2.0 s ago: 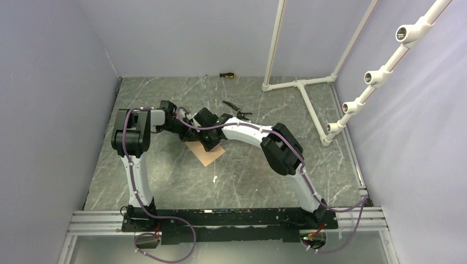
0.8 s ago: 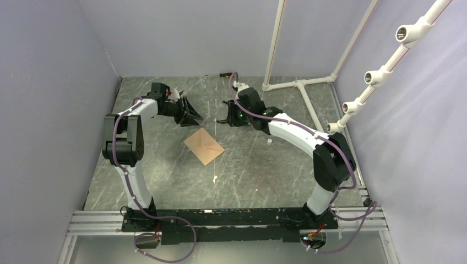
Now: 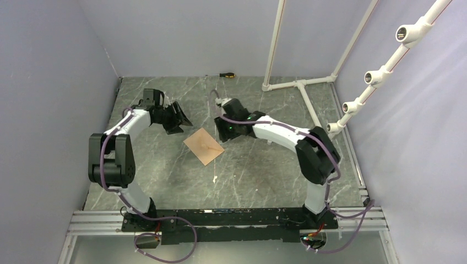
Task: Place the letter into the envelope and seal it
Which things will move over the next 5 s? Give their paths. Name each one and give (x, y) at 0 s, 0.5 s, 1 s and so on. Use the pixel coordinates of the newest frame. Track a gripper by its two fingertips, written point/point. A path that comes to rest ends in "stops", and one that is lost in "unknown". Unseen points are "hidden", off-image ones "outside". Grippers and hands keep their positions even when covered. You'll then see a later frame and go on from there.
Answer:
robot's left gripper: (183, 131)/(192, 125) (196, 136)/(200, 131) (198, 134)/(200, 130) (198, 137)/(200, 134) stops
robot's right gripper: (221, 138)/(230, 134) (211, 146)/(218, 140) (214, 142)/(216, 140) (211, 132)/(212, 131) (208, 135)/(213, 131) (213, 137)/(216, 134) (210, 131)/(211, 129) (209, 130)/(211, 128) (211, 131)/(216, 128) (215, 133)/(219, 130) (215, 130)/(217, 129)

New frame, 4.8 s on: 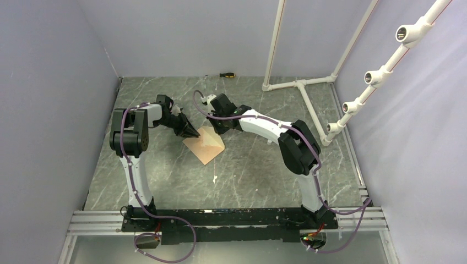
robot's right gripper: (216, 131)/(218, 130) (213, 128)/(216, 127) (214, 129)/(217, 127) (216, 129)/(216, 129) (212, 126)/(212, 126) (210, 127)/(214, 124) (223, 112)/(225, 112) (216, 130)/(216, 130) (210, 141)/(211, 141) stops

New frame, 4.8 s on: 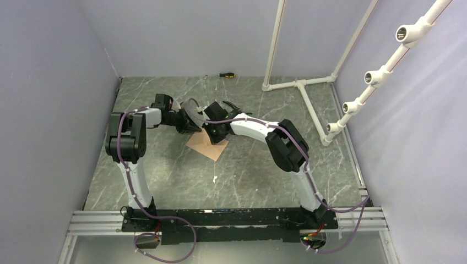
robot's left gripper: (201, 130)/(201, 130) (205, 134)/(205, 133) (205, 135)/(205, 135) (205, 135)/(205, 135) (205, 140)/(205, 140) stops

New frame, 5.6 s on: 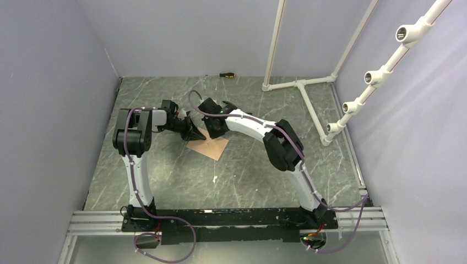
robot's left gripper: (205, 140)/(205, 140) (205, 140)/(205, 140) (205, 140)/(205, 140) (205, 140)/(205, 140) (205, 140)/(205, 140) (205, 140)/(205, 140) (204, 140)/(205, 140) (186, 126)/(194, 121) (167, 120)/(184, 112) (171, 118)/(187, 111) (173, 118)/(189, 111)
robot's right gripper: (213, 138)/(215, 137) (210, 142)/(212, 141) (209, 143)/(212, 142) (208, 145)/(212, 142) (208, 144)/(212, 142) (208, 143)/(213, 140) (217, 126)/(226, 124) (234, 124)/(246, 123) (242, 124)/(253, 118) (243, 125)/(251, 117) (243, 129)/(247, 124)

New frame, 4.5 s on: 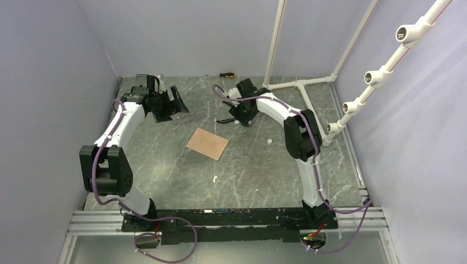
green and white glue stick: (243, 123) (242, 123) (241, 125) (231, 116) (224, 111) (217, 107) (217, 103) (217, 87) (216, 86) (214, 87) (207, 86)
robot's left gripper: (172, 118)/(188, 111) (174, 118)/(189, 111) (180, 115)/(194, 108) (205, 115)/(214, 109) (213, 109)/(218, 104) (217, 106)/(220, 103) (219, 102)/(220, 101) (218, 84)/(218, 83) (218, 83)/(218, 82) (217, 85)/(217, 84) (207, 85)/(209, 83)
robot's right gripper: (243, 125)/(251, 117) (244, 129)/(247, 124) (243, 130)/(245, 128) (228, 118)/(230, 117) (219, 111)/(221, 111) (218, 111)/(219, 111) (217, 109)/(224, 109) (214, 98)/(217, 101) (216, 92)/(217, 94) (216, 95)/(217, 95) (208, 95)/(211, 92)

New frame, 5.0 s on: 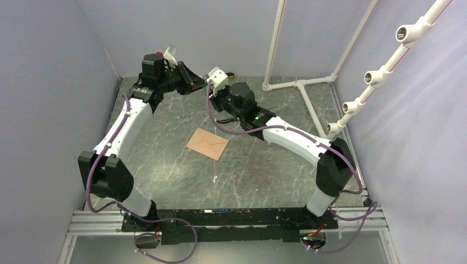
green and white glue stick: (207, 86) (211, 82) (214, 75) (213, 73) (212, 72) (209, 76) (211, 84) (211, 88) (210, 85) (209, 79) (209, 80)
robot's left gripper: (206, 84)/(207, 83) (213, 78)/(214, 77) (215, 72)/(215, 71) (215, 70)/(215, 69) (213, 69)/(213, 68) (208, 72)/(210, 72) (211, 81)/(212, 82) (213, 89)/(213, 91) (212, 83)/(212, 85) (212, 75)/(212, 76) (213, 76)/(213, 77)
robot's right gripper: (207, 95)/(211, 91) (216, 89)/(224, 86) (217, 82)/(217, 86) (216, 82)/(216, 85) (214, 82)/(215, 82) (212, 84)/(215, 80) (223, 90)/(234, 76) (209, 102)/(213, 90) (205, 93)/(206, 90) (203, 86)/(204, 84) (205, 92)/(206, 90)

